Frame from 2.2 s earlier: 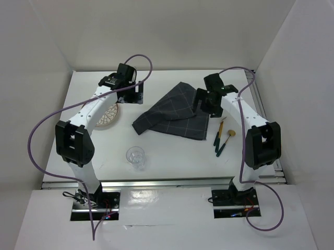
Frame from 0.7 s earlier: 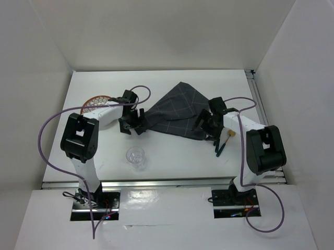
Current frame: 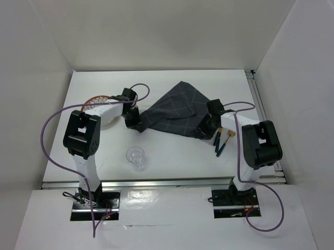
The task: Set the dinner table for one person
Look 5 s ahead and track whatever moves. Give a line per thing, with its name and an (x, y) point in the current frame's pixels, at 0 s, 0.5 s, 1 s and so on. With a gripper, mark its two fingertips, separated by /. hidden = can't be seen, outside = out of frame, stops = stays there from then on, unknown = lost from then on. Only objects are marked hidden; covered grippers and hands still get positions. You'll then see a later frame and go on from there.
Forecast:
dark checked cloth placemat: (179, 114) (174, 104) (169, 104) (168, 89) (167, 96) (167, 102) (168, 97) (173, 85) (175, 82) (174, 111) (175, 68)
robot's left gripper: (140, 130)/(140, 130) (141, 107)/(141, 107) (125, 117)/(125, 117) (129, 70)/(129, 70) (125, 101)/(125, 101) (124, 71)/(124, 71) (133, 103)/(133, 103) (135, 88)/(135, 88) (131, 93)/(131, 93) (135, 116)/(135, 116) (128, 60)/(128, 60)
robot's right gripper: (195, 133)/(200, 138) (199, 121)/(199, 121) (200, 125)/(200, 125) (203, 65)/(203, 65) (207, 104)/(207, 104) (211, 58)/(211, 58) (204, 94)/(204, 94) (203, 71)/(203, 71) (203, 90)/(203, 90) (200, 120)/(200, 120) (208, 49)/(208, 49)

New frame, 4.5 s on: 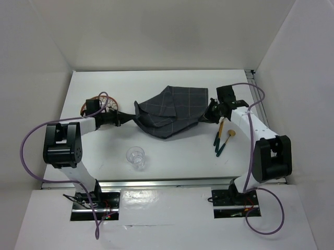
dark checked cloth placemat: (174, 111) (175, 66) (182, 72) (188, 71) (175, 100) (177, 76) (173, 88) (172, 109) (174, 107) (174, 108) (170, 114)
robot's left gripper: (135, 116)/(135, 116) (126, 60)/(126, 60) (131, 102)/(131, 102) (127, 64)/(127, 64) (132, 109)/(132, 109) (131, 73)/(131, 73) (130, 98)/(130, 98) (130, 109)/(130, 109) (126, 127)/(126, 127) (128, 97)/(128, 97) (125, 141)/(132, 127)
robot's right gripper: (200, 120)/(200, 120) (209, 50)/(209, 50) (204, 82)/(204, 82) (212, 39)/(212, 39) (203, 103)/(203, 103) (206, 52)/(206, 52) (204, 88)/(204, 88) (203, 104)/(203, 104) (203, 118)/(203, 118) (202, 83)/(202, 83) (201, 132)/(201, 132)

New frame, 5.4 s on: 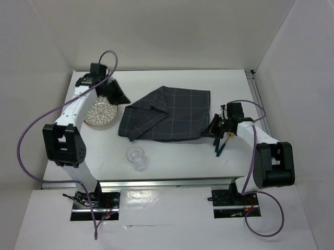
dark checked cloth placemat: (169, 116) (169, 116) (169, 116) (169, 116) (167, 115) (165, 115) (165, 115) (164, 116) (163, 117) stops
robot's left gripper: (129, 103)/(130, 102) (149, 104)/(159, 103) (147, 105)/(155, 105) (152, 106)/(152, 106) (126, 84)/(130, 83) (121, 80)/(126, 78) (106, 141)/(118, 133) (121, 137)/(121, 136) (118, 140)/(118, 140) (121, 119)/(121, 119) (128, 134)/(128, 134)
robot's right gripper: (202, 134)/(202, 134) (203, 132)/(203, 132) (203, 135)/(203, 135) (204, 135)/(204, 135) (204, 136)/(204, 136) (203, 137)/(203, 137) (202, 137)/(202, 137) (201, 138)/(201, 138) (204, 134)/(212, 138) (188, 125)/(188, 125) (187, 133)/(187, 133)

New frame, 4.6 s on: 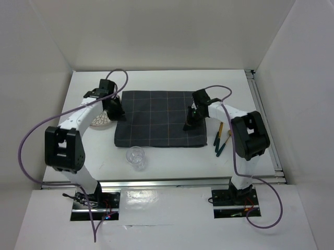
clear drinking glass: (136, 157) (136, 157) (136, 157) (136, 157) (136, 157) (135, 152) (178, 93) (189, 92) (197, 95) stops
robot's left gripper: (124, 120)/(124, 120) (129, 134)/(129, 134) (126, 134)/(130, 133) (107, 110)/(114, 107) (97, 114)/(104, 110) (97, 115)/(105, 111) (97, 113)/(105, 109) (98, 113)/(106, 109) (97, 118)/(108, 112) (91, 129)/(103, 119) (93, 131)/(100, 121)
robot's right gripper: (185, 129)/(185, 129) (188, 133)/(188, 133) (190, 131)/(190, 131) (150, 127)/(163, 125) (137, 154)/(147, 149) (141, 147)/(142, 146) (187, 91)/(187, 91) (202, 95)/(203, 95) (203, 95)/(204, 96) (195, 88)/(210, 93) (205, 78)/(221, 84)

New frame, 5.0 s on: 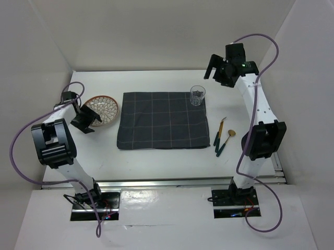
flower-patterned plate: (99, 111) (102, 106) (109, 101) (159, 98) (166, 111) (165, 114) stops
gold fork with green handle: (219, 131) (219, 131) (219, 131) (219, 131) (219, 131) (219, 131) (219, 131) (218, 131) (218, 128) (188, 116) (148, 115)
robot's left gripper: (93, 131)/(100, 121) (99, 119)/(99, 119) (95, 108)/(95, 108) (147, 107)/(147, 107) (152, 115)/(152, 115) (150, 121)/(152, 119) (137, 116)/(150, 111) (131, 106)/(145, 102) (131, 107)/(145, 104) (126, 99)/(141, 95) (102, 90)/(118, 83)
robot's right gripper: (205, 78)/(221, 84) (220, 97)/(237, 103) (222, 99)/(239, 106) (221, 105)/(237, 112) (224, 107)/(240, 114) (220, 126)/(233, 133) (217, 133)/(221, 135) (216, 135)/(219, 137) (216, 133)/(218, 134) (202, 118)/(204, 119) (139, 118)/(141, 118)

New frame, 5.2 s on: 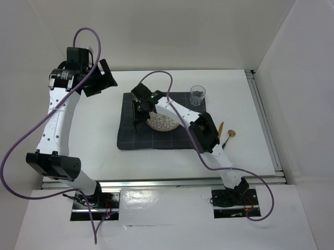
gold knife with green handle: (219, 137) (219, 137) (219, 137) (219, 137) (219, 137) (220, 134) (205, 128) (194, 124) stops
robot's left gripper: (100, 91)/(116, 84) (100, 95)/(115, 88) (101, 95)/(116, 87) (106, 97)/(120, 90) (107, 98)/(121, 91) (107, 100)/(121, 93) (107, 97)/(121, 90) (106, 96)/(121, 90) (106, 96)/(120, 90) (106, 99)/(121, 92) (107, 100)/(121, 93)
robot's right gripper: (134, 123)/(136, 123) (132, 127)/(136, 127) (145, 113)/(151, 114) (211, 135)/(219, 139) (214, 141)/(220, 144) (216, 142)/(218, 143) (201, 122)/(203, 123) (192, 130)/(194, 131) (191, 128)/(197, 129) (223, 137)/(230, 143) (221, 147)/(225, 150)

